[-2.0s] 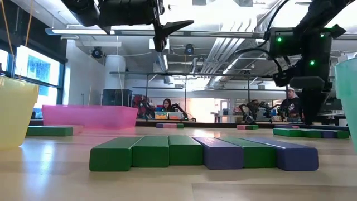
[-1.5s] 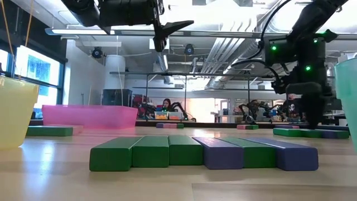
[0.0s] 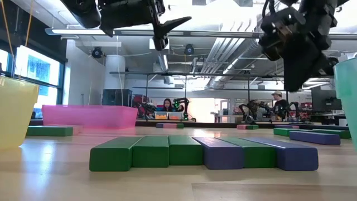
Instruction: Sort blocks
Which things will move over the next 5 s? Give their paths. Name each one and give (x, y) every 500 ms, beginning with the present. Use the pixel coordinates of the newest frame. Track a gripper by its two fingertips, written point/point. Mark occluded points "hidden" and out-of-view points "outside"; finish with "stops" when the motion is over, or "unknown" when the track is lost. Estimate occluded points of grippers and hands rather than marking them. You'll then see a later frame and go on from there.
purple wooden block: (314, 137) (314, 137) (314, 137) hidden hidden hidden hidden hidden (192, 14) (173, 41) (108, 88)
robot's left gripper: (192, 16)/outside (189, 20)/outside (189, 20)/outside (189, 19)/outside outside outside (227, 2)/(220, 7) (225, 4)/(224, 5) (220, 8)/(219, 8) (164, 56)/(164, 56) (104, 89)/(105, 89)
robot's right gripper: (289, 93)/(290, 94) (303, 93)/(323, 99) (314, 134)/(340, 134) (317, 149)/(327, 148) (257, 44)/(257, 44) (238, 6)/(238, 7) (230, 4)/(230, 4) outside/(232, 1) outside/(230, 4) outside/(235, 6) (231, 10)/(234, 26)

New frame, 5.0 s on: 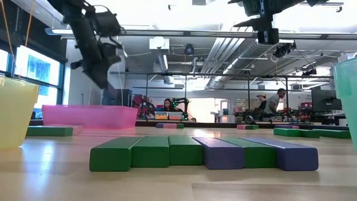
purple wooden block: (160, 126) (160, 126) (160, 126) (160, 126) (160, 126) (160, 126) (156, 126) (151, 127) stops
robot's left gripper: (104, 89)/(105, 89) (103, 92)/(111, 92) (159, 85)/(164, 84) (155, 117)/(155, 117) (159, 118)/(159, 118) (159, 125)/(159, 125) (152, 123)/(152, 123) (161, 118)/(161, 118) (158, 110)/(158, 110) (151, 116)/(151, 116) (150, 124)/(150, 124)
robot's right gripper: (231, 10)/(234, 26) (233, 12)/(236, 27) (231, 10)/(235, 26) (228, 16)/(232, 31) (228, 17)/(232, 31) (228, 17)/(232, 31) (228, 17)/(232, 32) (228, 17)/(232, 32) (228, 17)/(232, 32) (227, 21)/(232, 34) (227, 21)/(232, 35)

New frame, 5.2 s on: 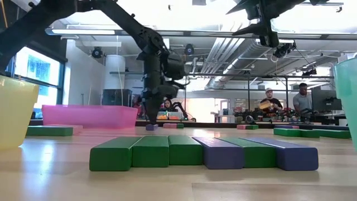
purple wooden block: (152, 127) (152, 129) (153, 131) (153, 131) (153, 131) (141, 123) (121, 110) (100, 96) hidden hidden hidden
robot's left gripper: (154, 126)/(154, 126) (161, 132)/(161, 132) (152, 101)/(152, 101) (143, 111)/(152, 109) (150, 122)/(169, 118) (141, 143)/(159, 143) (138, 87)/(141, 86) (93, 91)/(96, 92) (102, 93)/(113, 92) (153, 67)/(159, 54) outside
robot's right gripper: (227, 20)/(232, 34) (228, 20)/(232, 33) (228, 19)/(232, 33) (228, 20)/(232, 34) (230, 22)/(233, 35) (230, 22)/(233, 35) (230, 22)/(233, 36) (227, 22)/(231, 35) (227, 21)/(231, 35) (235, 3)/(236, 20) outside

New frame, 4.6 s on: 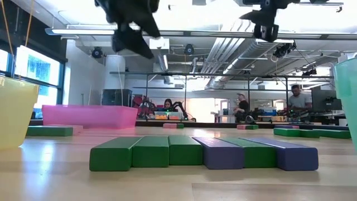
purple wooden block: (280, 152) (280, 152) (280, 152) (283, 150) (285, 146) (277, 144) (274, 143) (274, 143) (274, 143) (272, 119) hidden
robot's left gripper: (153, 56)/(159, 38) outside outside outside outside outside outside outside outside outside outside
robot's right gripper: outside/(239, 17) outside (277, 87)/(277, 87) (266, 122)/(266, 122) (290, 147)/(290, 147) (262, 106)/(262, 106) (284, 88)/(285, 88) (274, 116)/(285, 119) (274, 154)/(288, 152) (255, 90)/(255, 91) outside

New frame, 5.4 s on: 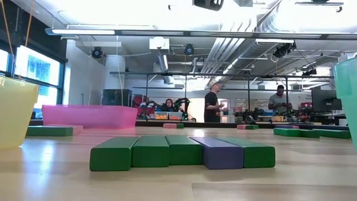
purple wooden block: hidden hidden hidden (143, 11) (119, 46) hidden hidden hidden hidden hidden hidden
purple wooden block: (218, 152) (218, 152) (218, 152) (218, 152) (218, 152) (218, 152) (218, 152) (218, 152) (210, 149) (189, 139) (200, 137)
robot's left gripper: outside outside outside outside (93, 76)/(94, 76) (85, 96)/(90, 95) (109, 67)/(117, 59) outside outside outside outside
robot's right gripper: outside outside outside outside outside outside outside (235, 22)/(227, 35) (210, 138)/(210, 138) (186, 134)/(186, 134) (205, 131)/(205, 131)

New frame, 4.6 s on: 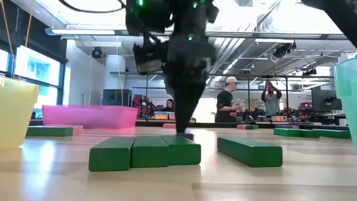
purple wooden block: (185, 137) (204, 137) (222, 137) (236, 136) (235, 136) (235, 136) (235, 136) (235, 136) (202, 42) hidden hidden
robot's right gripper: (180, 132)/(180, 132) (216, 132)/(216, 132) (255, 145)/(255, 145) (235, 114)/(235, 114) (271, 108)/(271, 108) (245, 98)/(247, 101) (238, 116)/(241, 118) (243, 146)/(246, 144) (220, 68)/(220, 68) outside outside

